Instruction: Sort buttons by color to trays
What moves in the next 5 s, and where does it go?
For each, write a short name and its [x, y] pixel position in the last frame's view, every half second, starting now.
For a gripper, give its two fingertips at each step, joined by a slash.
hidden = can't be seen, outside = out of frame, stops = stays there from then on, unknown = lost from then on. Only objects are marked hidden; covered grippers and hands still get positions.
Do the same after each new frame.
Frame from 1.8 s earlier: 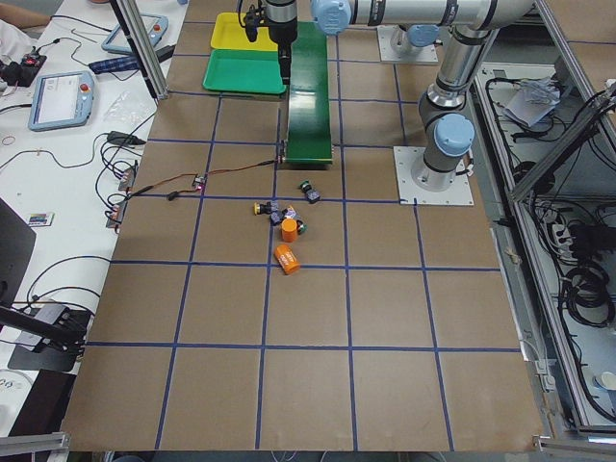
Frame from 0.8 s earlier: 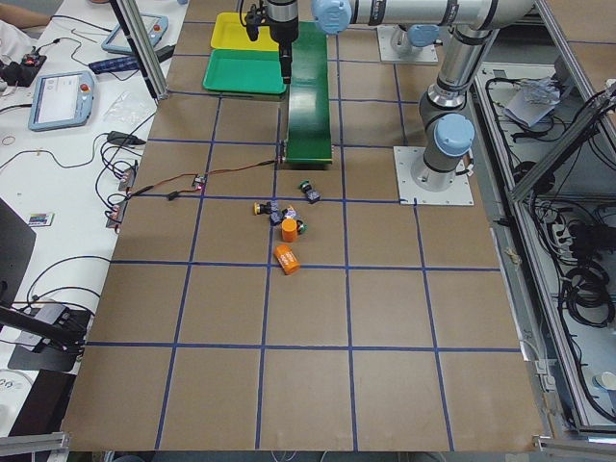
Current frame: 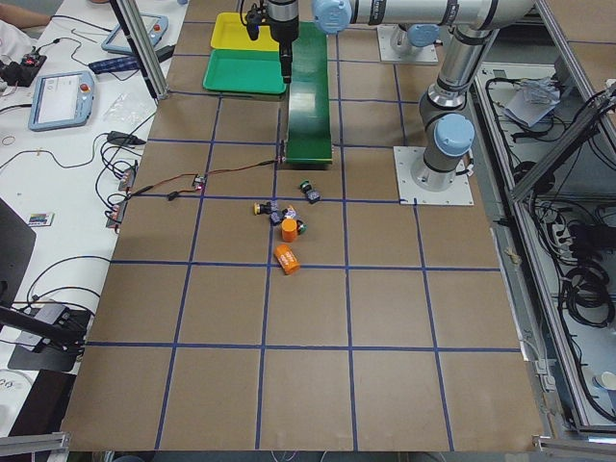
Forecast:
orange cylinder with white print: [286, 258] [286, 258] [286, 258] [286, 258] [286, 258] [286, 258] [287, 259] [288, 260] [284, 252] [278, 220] [273, 161]
robot's left gripper: [288, 83]/[287, 63] [291, 78]/[291, 57] [289, 117]/[288, 95] [284, 186]/[285, 160] [285, 243]/[295, 216] [278, 274]/[298, 253] [274, 271]/[297, 254] [279, 265]/[300, 250] [282, 262]/[293, 253] [269, 229]/[283, 222] [265, 160]/[280, 157]

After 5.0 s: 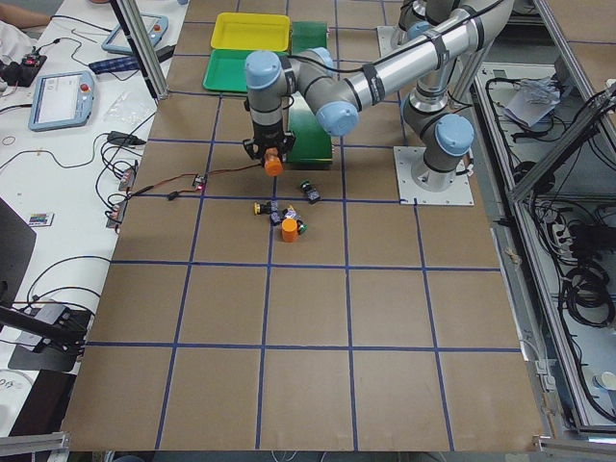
orange cylinder with white print: [272, 162] [284, 149] [296, 137] [308, 125] hidden hidden hidden hidden hidden [307, 104] [307, 100]
robot's left gripper: [265, 163]/[280, 159] [284, 130]/[298, 130] [295, 123]/[308, 124] [302, 127]/[315, 127] [296, 129]/[320, 127] [286, 133]/[311, 129] [292, 188]/[316, 175] [291, 218]/[315, 205] [273, 231]/[299, 218] [276, 232]/[298, 214] [281, 235]/[298, 214]

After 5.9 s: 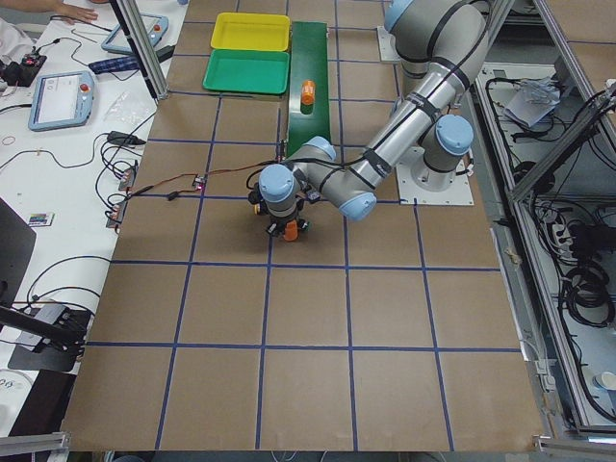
orange cylinder with white print: [308, 92] [308, 88] [308, 84] [308, 80] [308, 77] [308, 73] [308, 70] [308, 66] [308, 63] [308, 59] [308, 56]
plain orange cylinder: [290, 230] hidden hidden hidden [295, 113] [300, 113] [303, 113] [307, 114] [310, 114] [309, 111] [309, 108]
green push button: [296, 220] [294, 229] [291, 237] stops
robot's left gripper: [284, 231]/[293, 219] [283, 192]/[293, 180] [287, 131]/[299, 122] [287, 114]/[299, 107] [290, 117]/[303, 111] [297, 116]/[309, 110] [303, 119]/[315, 112] [304, 121]/[322, 109] [299, 122]/[319, 106] [285, 147]/[302, 125] [284, 198]/[294, 173]

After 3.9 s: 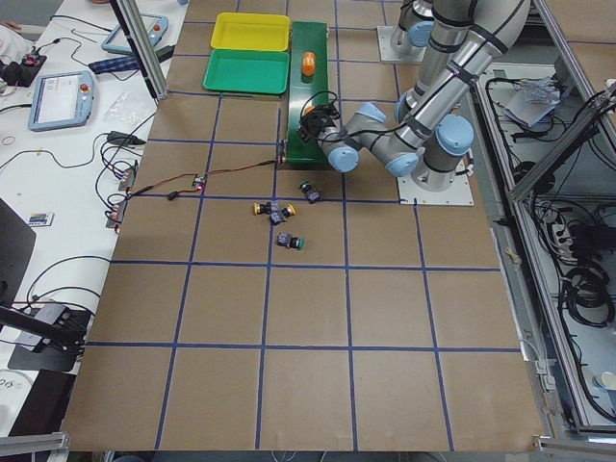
orange cylinder with white print: [308, 64] [308, 60] [308, 57] [308, 53] [308, 50] [308, 46] [308, 43] [308, 40] [309, 37] [309, 34] [309, 31]
plain orange cylinder: [310, 115] [310, 111] [309, 108] [309, 105] [310, 102] [310, 99] [310, 95] [310, 91] [310, 87] [310, 84] [310, 82]
green push button: [290, 242] [290, 242] [290, 242] [290, 242] [290, 242] [290, 242] [290, 242] [287, 231] [280, 199] [285, 158] [302, 121]
robot's left gripper: [302, 121]/[322, 106] [290, 138]/[308, 118] [283, 185]/[295, 161] [278, 229]/[285, 205] [276, 254]/[283, 230] [283, 254]/[290, 230] [285, 252]/[291, 229] [285, 250]/[290, 236] [276, 223]/[282, 213] [274, 156]/[283, 150] [303, 122]/[313, 119]

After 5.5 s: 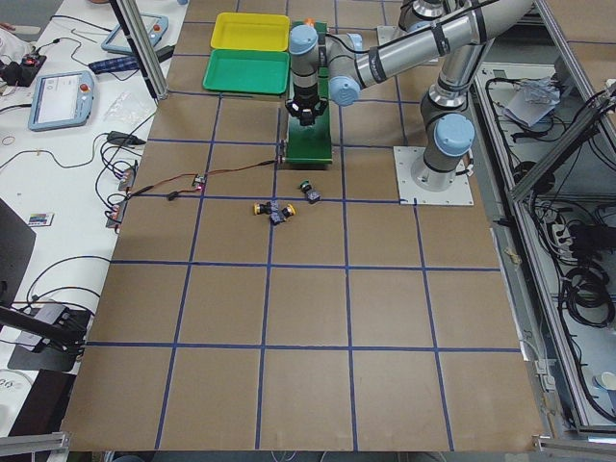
orange cylinder with white print: [309, 28] [309, 25] [308, 22] [308, 19] [308, 16] stops
plain orange cylinder: hidden hidden hidden hidden hidden [310, 60] [310, 56] [310, 53] [310, 49] [310, 46] [310, 43]
green push button: [307, 118] hidden hidden hidden hidden [311, 109] [311, 105] [311, 102] [311, 98] hidden hidden
green push button: [309, 192] [309, 192] [309, 192] [309, 192] [309, 192] [309, 192] [309, 192] [311, 192] [312, 192] [308, 175] [305, 157]
robot's left gripper: [303, 124]/[313, 123] [307, 127]/[318, 126] [300, 121]/[316, 120] [297, 153]/[313, 148] [305, 189]/[322, 183] [309, 192]/[329, 185] [303, 194]/[327, 186] [303, 194]/[327, 186] [300, 196]/[324, 189] [304, 196]/[315, 192] [299, 180]/[310, 179]

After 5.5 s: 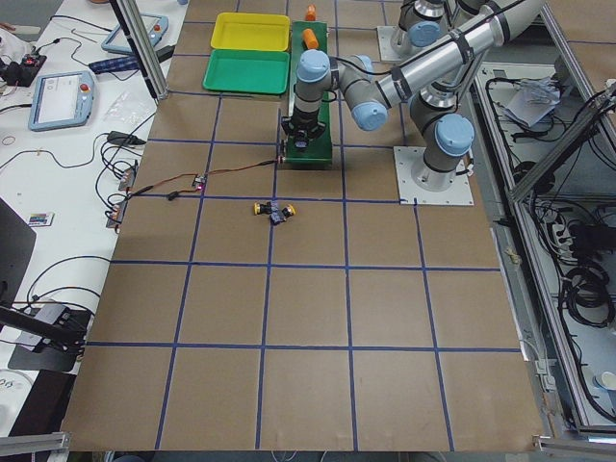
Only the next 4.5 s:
plain orange cylinder: [310, 39] [310, 36] [310, 33] [310, 29] [310, 26] hidden hidden hidden hidden hidden
green push button: hidden hidden hidden hidden [312, 69] [312, 67] [312, 64] [312, 60] [312, 57] [312, 53]
green push button: [301, 139] [305, 132] [309, 125] hidden hidden hidden hidden [310, 103] [310, 100] [310, 96]
robot's left gripper: [296, 142]/[307, 143] [305, 123]/[315, 125] [304, 124]/[317, 126] [285, 129]/[311, 130] [286, 189]/[309, 177] [270, 212]/[287, 193] [266, 205]/[271, 184] [274, 214]/[271, 193] [272, 218]/[268, 197] [265, 217]/[262, 196]
robot's right gripper: outside outside outside [333, 5]/[311, 2] [328, 19]/[307, 17] [324, 30]/[304, 28] [324, 36]/[304, 34] stops

